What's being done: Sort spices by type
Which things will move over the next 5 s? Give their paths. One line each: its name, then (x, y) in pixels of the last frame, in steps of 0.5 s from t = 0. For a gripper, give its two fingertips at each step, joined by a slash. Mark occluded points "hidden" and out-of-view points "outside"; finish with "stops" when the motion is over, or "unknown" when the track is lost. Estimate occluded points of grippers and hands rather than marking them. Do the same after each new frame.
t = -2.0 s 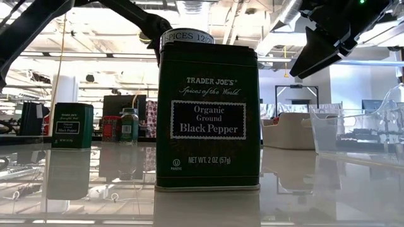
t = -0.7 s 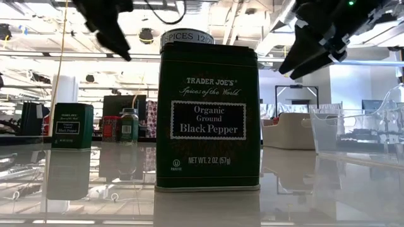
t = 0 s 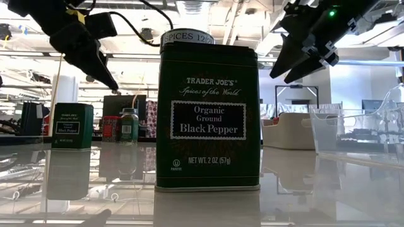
robot's left gripper: (116, 86)/(111, 81) (113, 97)/(109, 96) (111, 101)/(108, 101) stops
robot's right gripper: (271, 76)/(285, 81) (269, 79)/(285, 83) (268, 79)/(286, 84) (268, 81)/(286, 85) (277, 67)/(295, 74) (359, 34)/(381, 51) outside outside outside outside outside

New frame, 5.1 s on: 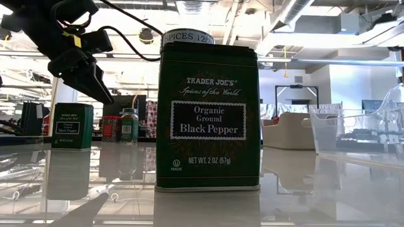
robot's right gripper: outside outside outside (296, 31)/(292, 41) (225, 70)/(223, 74) (214, 102)/(212, 104) (213, 110)/(212, 113) (213, 111)/(212, 114) (214, 96)/(213, 101) (235, 67)/(235, 73) (268, 65)/(271, 76)

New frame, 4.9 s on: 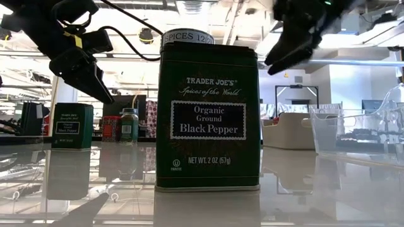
robot's left gripper: (112, 100)/(108, 100) (112, 101)/(106, 99) (112, 101)/(112, 94) (160, 72)/(165, 59) (210, 79)/(217, 75) (219, 99)/(225, 96) (213, 107)/(219, 103) (213, 121)/(220, 119) (213, 124)/(219, 122) (213, 124)/(217, 123) (212, 115)/(213, 114)
robot's right gripper: (266, 65)/(269, 74) (275, 78)/(276, 87) (291, 93)/(289, 98) (306, 93)/(305, 93) stops

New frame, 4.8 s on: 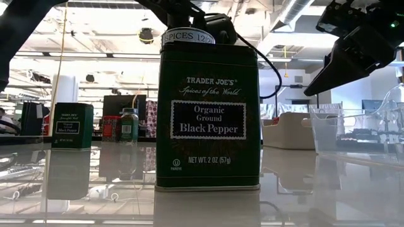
robot's left gripper: (213, 124)/(216, 124) (221, 81)/(221, 78) (208, 98)/(208, 96) (209, 113)/(208, 112) (205, 122)/(205, 121) (204, 127)/(204, 127) stops

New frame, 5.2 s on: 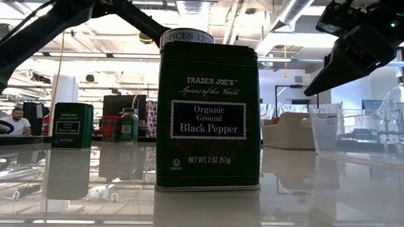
robot's left gripper: (203, 127)/(202, 127) (203, 126)/(202, 126) (201, 118)/(201, 117) (195, 90)/(195, 85) (161, 83)/(163, 78) (113, 74)/(115, 68) (106, 74)/(107, 69) (105, 85)/(109, 82) (101, 91)/(114, 95) (95, 101)/(113, 104) (103, 112)/(119, 114)

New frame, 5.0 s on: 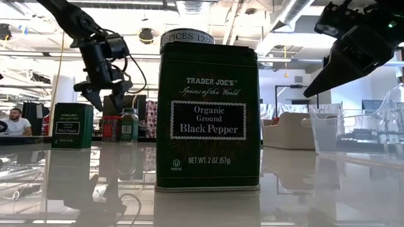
red spice tin: (112, 129) (113, 129) (114, 129) (115, 129) (113, 129) (113, 102) (146, 68) hidden hidden hidden hidden
robot's left gripper: (103, 112)/(119, 114) (105, 117)/(122, 118) (107, 120)/(123, 121) (108, 126)/(125, 126) (108, 126)/(119, 127) (108, 96)/(118, 95) (158, 61)/(164, 53) (206, 72)/(211, 67) (223, 113)/(226, 111) stops

